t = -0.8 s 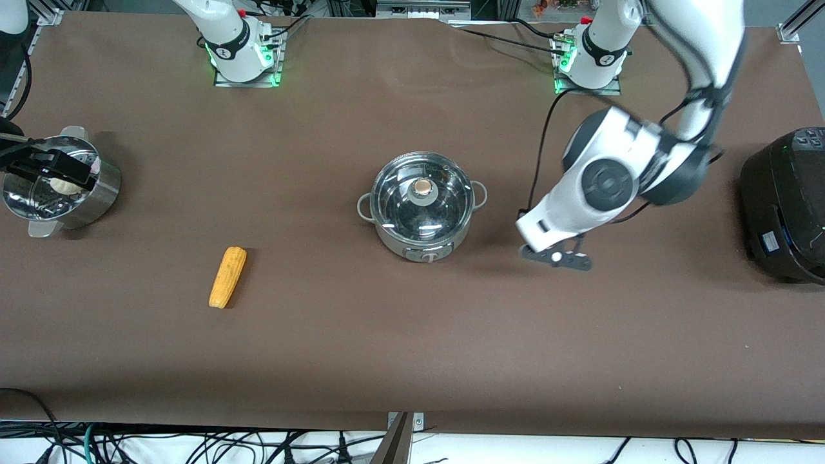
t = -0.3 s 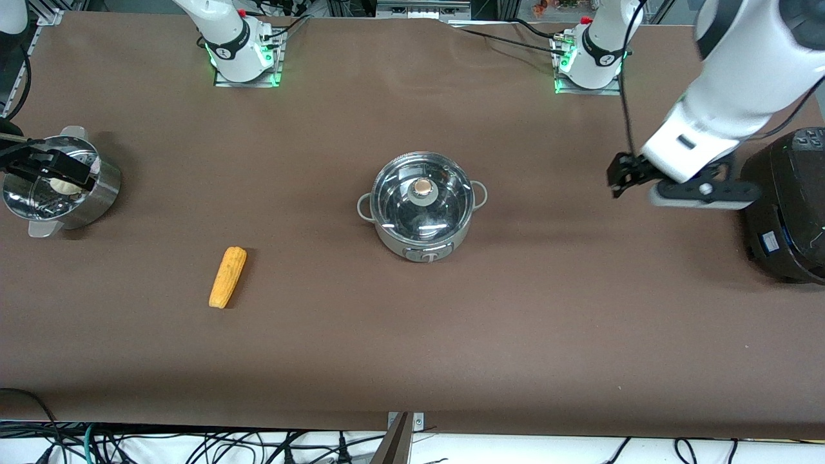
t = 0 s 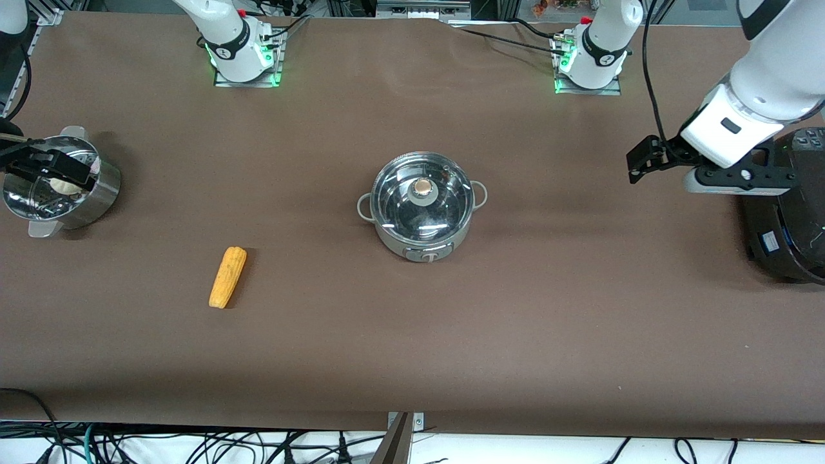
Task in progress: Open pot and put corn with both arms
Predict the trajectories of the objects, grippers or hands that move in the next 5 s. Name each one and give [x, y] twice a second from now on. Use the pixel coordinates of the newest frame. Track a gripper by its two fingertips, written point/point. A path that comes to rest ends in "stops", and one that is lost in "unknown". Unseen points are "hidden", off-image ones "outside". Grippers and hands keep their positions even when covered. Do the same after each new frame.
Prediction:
yellow corn cob: [228, 277] [228, 277] [228, 277] [228, 277] [228, 277] [228, 277] [228, 277] [228, 277] [228, 277] [238, 265] [249, 250]
glass pot lid with knob: [421, 196] [421, 196] [421, 196] [421, 196] [421, 196] [421, 196] [421, 196] [421, 196] [435, 200] [494, 217] [560, 236]
robot's left gripper: [633, 178]/[685, 180] [651, 164]/[705, 165] [654, 160]/[708, 160] [655, 158]/[710, 158] [577, 153]/[625, 160] [435, 173]/[478, 173] [402, 185]/[441, 188] [411, 188]/[435, 190] [418, 188]/[439, 189] [553, 201]/[577, 203] [604, 243]/[623, 248]
robot's right gripper: [38, 177]/[89, 185] [37, 177]/[89, 185] [37, 177]/[89, 185] [37, 177]/[89, 185] [37, 177]/[89, 185] [65, 194]/[113, 201] [147, 260]/[183, 266] [202, 277]/[235, 283] [212, 286]/[243, 292] [230, 290]/[244, 293] [237, 280]/[239, 280]

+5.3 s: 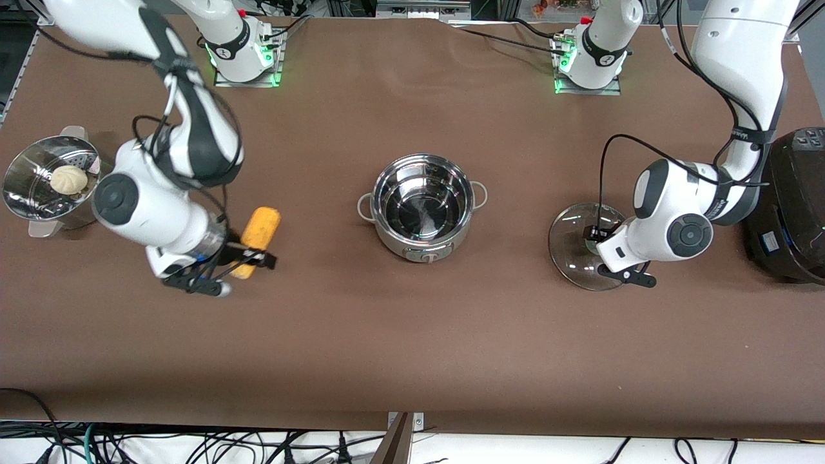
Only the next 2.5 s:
yellow corn cob: [255, 242] [375, 200] [420, 197] [422, 207] stops
robot's left gripper: [591, 237]/[617, 243] [617, 206]/[663, 217] [665, 166]/[719, 174] stops
robot's right gripper: [257, 264]/[260, 265] [387, 216]/[390, 216] [412, 220]/[419, 222] [398, 220]/[431, 228] [264, 253]/[307, 263] [92, 239]/[137, 250]

